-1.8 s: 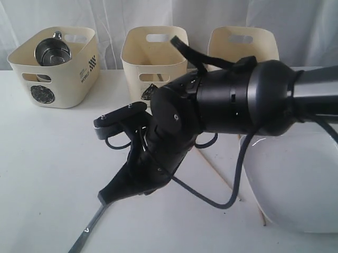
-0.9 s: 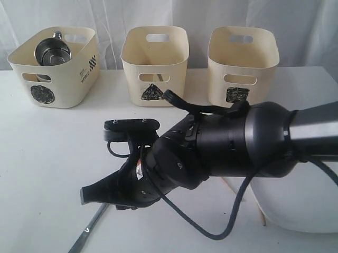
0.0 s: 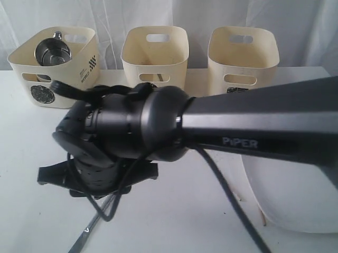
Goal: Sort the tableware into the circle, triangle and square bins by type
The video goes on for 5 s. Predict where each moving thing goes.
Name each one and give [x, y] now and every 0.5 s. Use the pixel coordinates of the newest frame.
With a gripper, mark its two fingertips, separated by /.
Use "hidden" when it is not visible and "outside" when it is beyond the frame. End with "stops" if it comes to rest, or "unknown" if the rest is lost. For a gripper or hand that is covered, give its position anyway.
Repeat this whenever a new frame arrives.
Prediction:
metal table knife: [97, 217] [97, 217] [97, 217] [115, 201] [134, 185] [154, 142] [175, 93] [191, 53] hidden hidden [181, 51]
robot's right gripper: [90, 189]/[116, 187] [83, 203]/[107, 206] [90, 211]/[113, 215] [112, 212]/[118, 210] [120, 180]/[126, 176] [156, 127]/[160, 123] [176, 55]/[179, 51] [161, 33]/[164, 29] [148, 30]/[151, 26] [159, 33]/[162, 29] [159, 35]/[163, 31]

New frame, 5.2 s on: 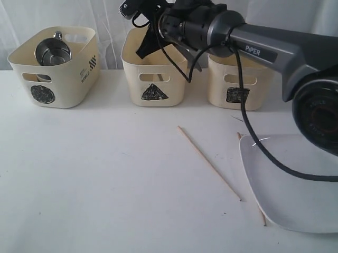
metal table knife: [181, 51] [199, 50] [184, 33] [164, 32] [160, 37] hidden hidden hidden hidden hidden hidden
robot's right gripper: [159, 30]/[163, 26] [178, 30]/[181, 26] [167, 10]/[171, 7] [154, 5]/[158, 4] [169, 15]/[175, 13] [220, 46]/[224, 43] [219, 111]/[222, 109] [196, 139]/[213, 129] [207, 153]/[223, 145] [197, 156]/[212, 148] [201, 165]/[209, 160]

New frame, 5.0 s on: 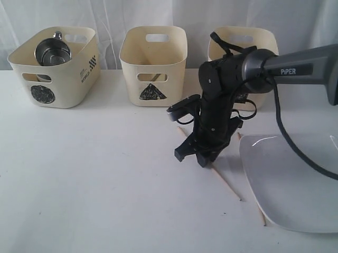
wooden chopstick: [210, 163] [194, 116] [175, 35] [166, 45] [160, 71] [159, 76] stops
wooden chopstick: [252, 179] [252, 179] [252, 179] [252, 179] [252, 179] [252, 179] [252, 179] [252, 179] [252, 179] [246, 180] [230, 180]
robot's right gripper: [201, 165]/[209, 160] [174, 104]/[176, 104] [170, 11]/[172, 12] [164, 17]/[174, 21] [186, 53]/[200, 52] [207, 96]/[225, 90] [224, 128]/[241, 121] [229, 128]/[246, 123] [227, 138]/[245, 132] [225, 137]/[231, 136] [187, 132]/[189, 132]

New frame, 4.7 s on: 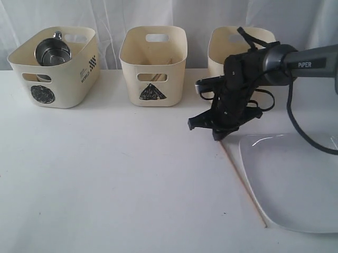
wooden chopstick: [242, 181] [222, 180] [209, 180] [206, 181] [206, 181] [206, 181] [205, 180] [191, 126] [177, 73] [170, 72] [163, 72]
robot's right gripper: [213, 138]/[216, 138] [176, 128]/[178, 128] [178, 142]/[190, 138] [195, 175]/[208, 169] [188, 177]/[201, 170] [194, 168]/[207, 161] [194, 177]/[206, 170] [167, 115]/[169, 115] [186, 43]/[188, 44] [177, 12]/[179, 13] [168, 19]/[173, 22]

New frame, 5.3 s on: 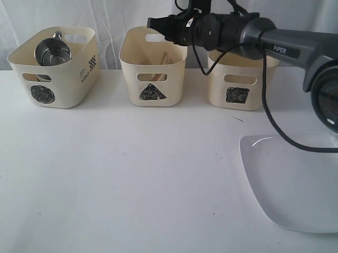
white square plate: [300, 182] [300, 182] [300, 182] [300, 181] [301, 180] [302, 179] [291, 158] [272, 125] [269, 84] [257, 56] [242, 33]
robot's right gripper: [165, 30]/[175, 32] [202, 101]/[214, 97] [244, 209]/[260, 184] [243, 209]/[260, 186] [246, 217]/[263, 195] [253, 211]/[266, 195] [248, 168]/[250, 167] [257, 133]/[259, 132] [255, 72]/[258, 71] [244, 16]/[246, 16] outside

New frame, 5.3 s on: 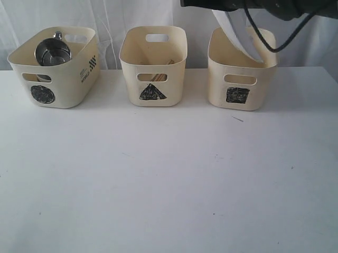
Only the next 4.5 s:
white square plate: [232, 18] [229, 34] [229, 51] [230, 59] stops
robot's right gripper: outside [205, 10]/[207, 9] [208, 23]/[222, 20] [235, 59]/[236, 59] [270, 117]/[270, 117] [292, 134]/[292, 134] outside outside outside outside

